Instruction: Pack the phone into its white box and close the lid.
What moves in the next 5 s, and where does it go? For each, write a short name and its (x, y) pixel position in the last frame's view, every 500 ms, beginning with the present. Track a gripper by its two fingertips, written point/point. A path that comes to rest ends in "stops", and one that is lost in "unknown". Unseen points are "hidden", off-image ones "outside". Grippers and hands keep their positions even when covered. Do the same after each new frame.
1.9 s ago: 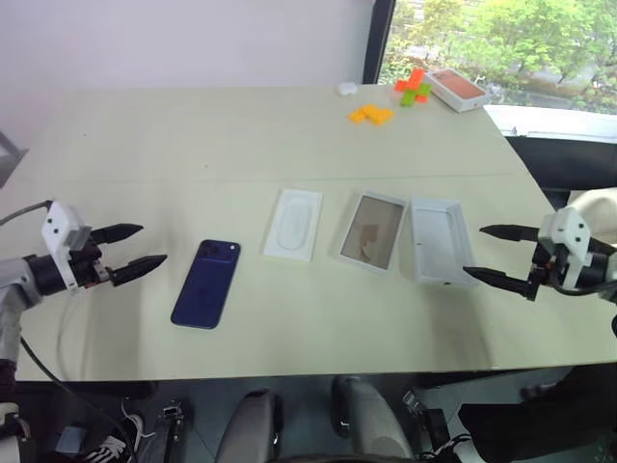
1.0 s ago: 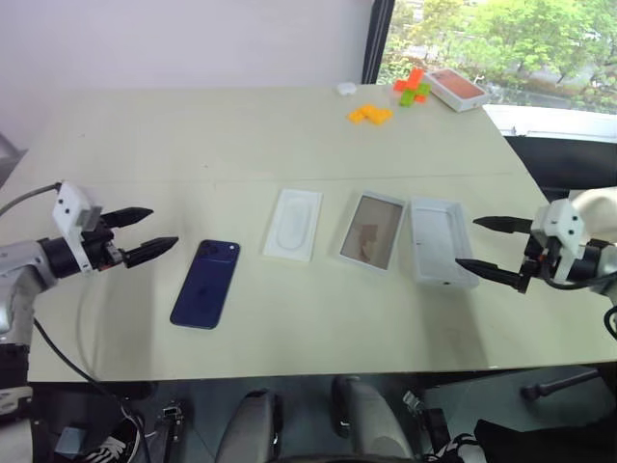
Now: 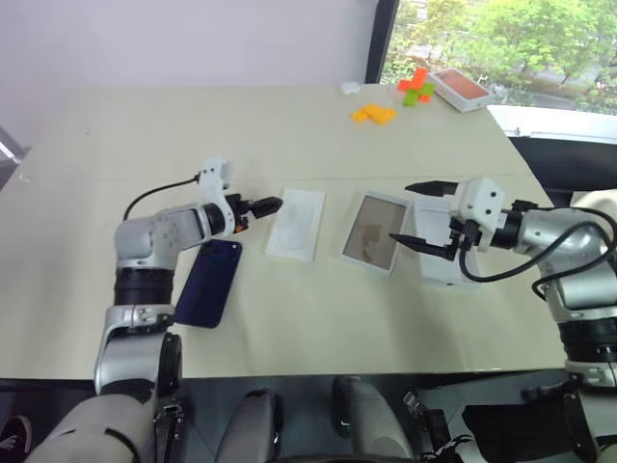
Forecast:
white molded insert tray: (294, 225) (294, 225) (299, 226) (301, 226) (310, 204) (366, 213) (378, 223) (382, 231) stops
left gripper: (277, 201)/(283, 202) (286, 213)/(297, 209) (286, 223)/(295, 217) (284, 223)/(289, 218) (292, 199)/(296, 195) (348, 203)/(353, 200) (362, 213)/(366, 210) (370, 216)/(377, 213) (375, 206)/(389, 205) (307, 184)/(328, 192) (287, 172)/(307, 191)
right gripper: (404, 188)/(389, 234) (403, 186)/(387, 233) (401, 183)/(385, 231) (400, 182)/(384, 230) (405, 196)/(389, 243) (430, 207)/(415, 253) (436, 207)/(420, 253) (436, 202)/(419, 249) (436, 202)/(418, 248) (432, 195)/(410, 237) (412, 200)/(393, 230)

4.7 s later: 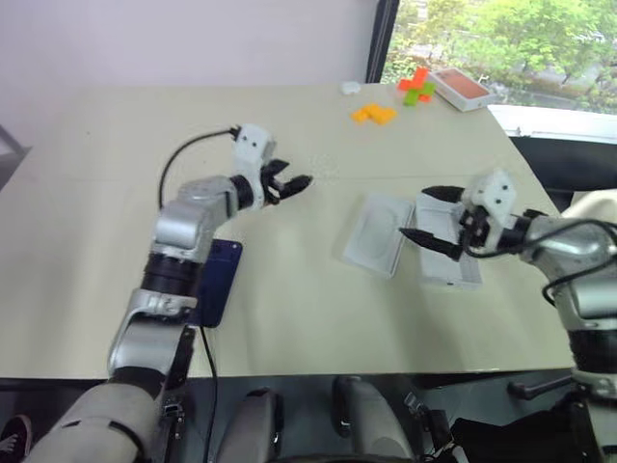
white molded insert tray: (378, 232) (379, 232) (380, 232) (381, 234) (379, 233) (381, 234) (377, 231) (355, 236) (342, 243) stops
white box base with brown interior: (378, 234) (379, 234) (380, 234) (381, 236) (379, 235) (381, 236) (377, 232) (355, 239) (342, 246) stops
left gripper: (290, 163)/(313, 177) (285, 177)/(303, 200) (280, 192)/(293, 222) (277, 188)/(291, 218) (276, 188)/(290, 217) (267, 194)/(281, 223) (265, 193)/(279, 222) (264, 192)/(279, 222) (234, 204)/(250, 229) (185, 225)/(202, 240) (161, 253)/(179, 262)
right gripper: (421, 190)/(398, 229) (406, 206)/(390, 231) (390, 222)/(382, 234) (372, 218)/(364, 225) (375, 178)/(359, 216) (374, 228)/(363, 259) (369, 251)/(363, 270) (351, 260)/(350, 275) (332, 243)/(329, 265) (315, 205)/(308, 234) (254, 245)/(253, 247)

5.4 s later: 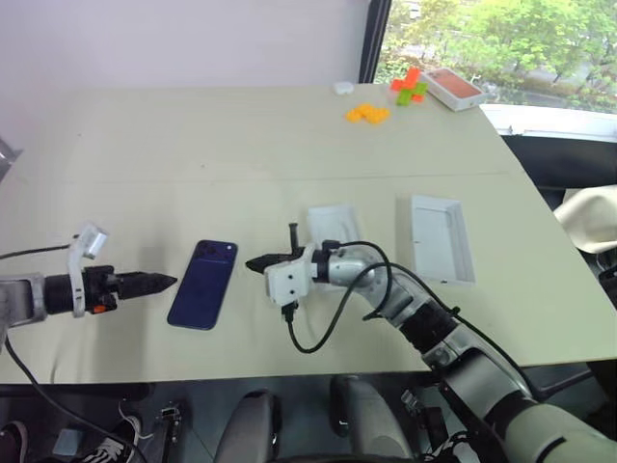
white molded insert tray: (335, 243) (333, 244) (333, 244) (333, 244) (333, 244) (333, 244) (338, 246) (340, 246) (331, 244) (316, 240) (312, 240)
white box base with brown interior: (335, 246) (333, 247) (333, 247) (333, 247) (333, 247) (333, 247) (338, 249) (340, 249) (331, 246) (316, 242) (312, 241)
dark blue phone: (202, 285) (200, 287) (206, 287) (207, 279) (214, 279) (205, 273) (228, 242) (236, 240) (241, 239) (242, 236) (252, 235)
left gripper: (168, 279)/(178, 280) (183, 284)/(196, 280) (193, 282)/(206, 276) (214, 276)/(228, 269) (215, 285)/(221, 281) (206, 277)/(211, 273) (233, 248)/(238, 243) (239, 243)/(244, 238) (243, 241)/(247, 236) (244, 239)/(249, 234) (254, 238)/(258, 233)
right gripper: (246, 262)/(245, 264) (245, 282)/(247, 285) (231, 272)/(231, 276) (229, 270)/(229, 274) (234, 269)/(234, 273) (257, 252)/(256, 260) (322, 240)/(324, 287) (338, 261)/(340, 304) (331, 267)/(331, 299) (314, 270)/(310, 285) (328, 243)/(321, 265)

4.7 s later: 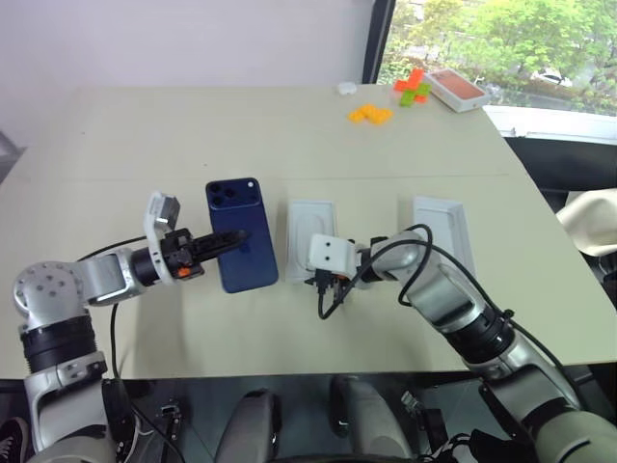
dark blue phone: (242, 235) (258, 234) (274, 230) (290, 226) (302, 232) (309, 235) (313, 238) stops
left gripper: (244, 238)/(249, 233) (260, 238)/(265, 233) (276, 233)/(281, 230) (291, 230)/(296, 226) (301, 234)/(307, 230) (301, 234)/(309, 229) (296, 234)/(306, 230) (288, 228)/(297, 224) (284, 211)/(290, 210) (265, 202)/(277, 214) (259, 197)/(274, 227)
right gripper: (308, 269)/(304, 281) (341, 226)/(332, 255) (361, 204)/(350, 245) (362, 212)/(351, 254) (362, 212)/(351, 253) (362, 210)/(350, 252) (359, 209)/(347, 250) (349, 209)/(341, 238) (345, 208)/(342, 214) (393, 188)/(375, 208) (420, 194)/(396, 225)

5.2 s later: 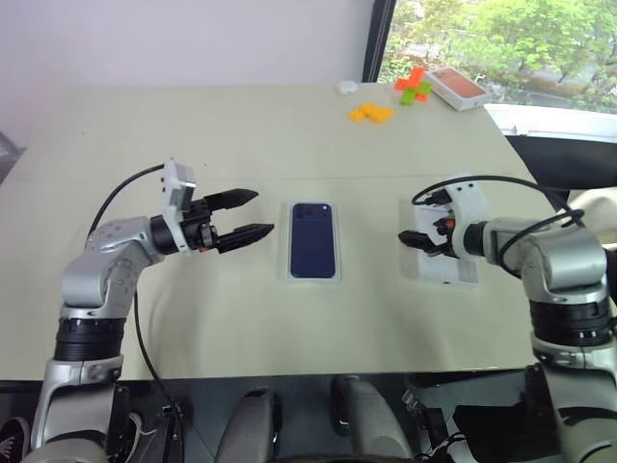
white box lid with blue phone picture: (445, 241) (439, 231) (419, 229) (410, 229) (408, 229) (410, 229) (401, 220) (386, 204) (354, 168) (296, 156) (300, 165)
left gripper: (259, 193)/(275, 226) (265, 196)/(281, 227) (265, 195)/(281, 225) (266, 196)/(283, 225) (267, 196)/(284, 226) (269, 196)/(287, 225) (269, 194)/(288, 222) (267, 190)/(286, 218) (257, 183)/(277, 210) (227, 164)/(247, 187) (218, 175)/(237, 195)
right gripper: (422, 202)/(398, 235) (421, 231)/(412, 237) (394, 229)/(387, 226) (387, 229)/(375, 222) (399, 229)/(387, 224) (387, 232)/(370, 233) (376, 222)/(360, 225) (365, 205)/(354, 208) (344, 172)/(336, 171) (293, 156)/(286, 151) (298, 161)/(292, 156)

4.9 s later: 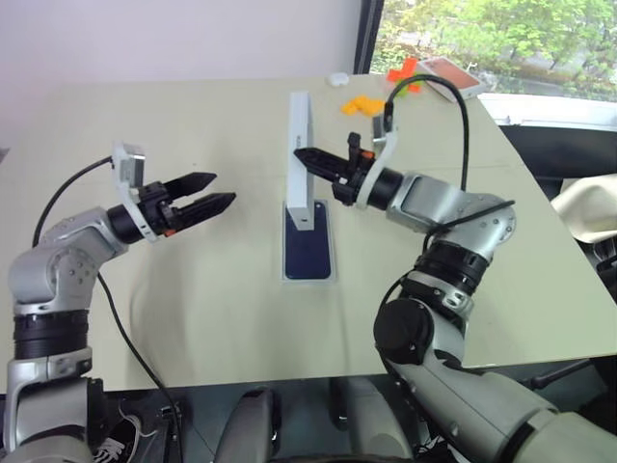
white box lid with blue phone picture: (302, 161) (292, 179) (281, 182) (272, 215) (267, 231) (269, 227) (273, 229) (295, 232) (297, 236) (300, 237) (308, 237)
left gripper: (217, 175)/(236, 195) (223, 176)/(242, 195) (223, 180)/(241, 201) (224, 183)/(243, 202) (227, 191)/(244, 208) (241, 210)/(249, 218) (262, 223)/(264, 225) (289, 224)/(292, 226) (286, 215)/(289, 217) (271, 231)/(273, 233) (276, 241)/(278, 243)
right gripper: (300, 157)/(293, 152) (292, 175)/(285, 171) (281, 175)/(274, 170) (272, 208)/(265, 204) (268, 225)/(261, 220) (269, 219)/(261, 213) (276, 211)/(269, 206) (330, 214)/(326, 212) (348, 221)/(341, 228) (343, 230)/(339, 235) (339, 234)/(338, 236)

